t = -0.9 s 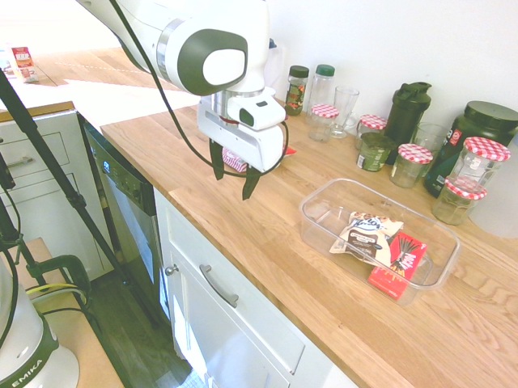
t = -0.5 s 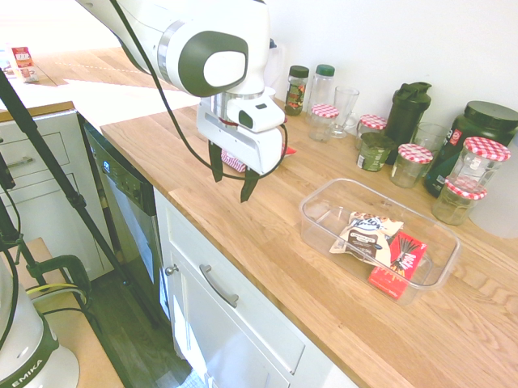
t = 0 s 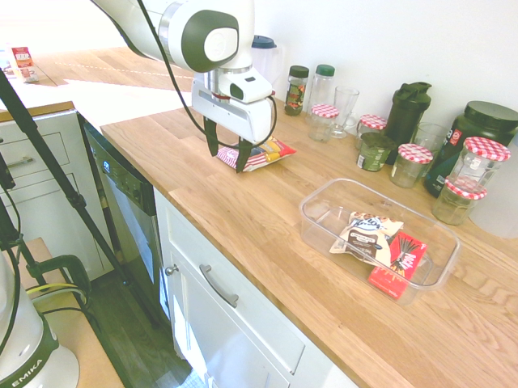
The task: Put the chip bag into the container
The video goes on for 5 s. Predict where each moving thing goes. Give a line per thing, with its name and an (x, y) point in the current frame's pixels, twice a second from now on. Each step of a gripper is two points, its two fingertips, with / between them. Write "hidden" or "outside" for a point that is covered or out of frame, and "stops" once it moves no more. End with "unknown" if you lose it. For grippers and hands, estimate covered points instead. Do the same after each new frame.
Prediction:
red striped chip bag: (255, 154) (255, 154) (255, 154) (256, 154) (259, 154) (263, 153) (279, 156) (302, 160) (324, 164) (347, 200) (361, 221)
gripper: (240, 169)/(216, 154) (242, 157)/(220, 142) (246, 164)/(226, 149) (250, 168)/(230, 153) (250, 168)/(234, 155) (248, 165)/(239, 158) (249, 156)/(248, 156) (263, 138)/(263, 138) (291, 169)/(291, 169) (313, 209)/(313, 209) (334, 225)/(334, 225)

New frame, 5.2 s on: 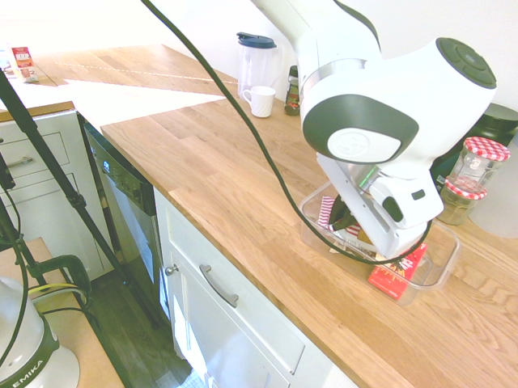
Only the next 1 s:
gripper: (331, 230)/(331, 230) (327, 229)/(326, 228) (337, 218)/(325, 202)

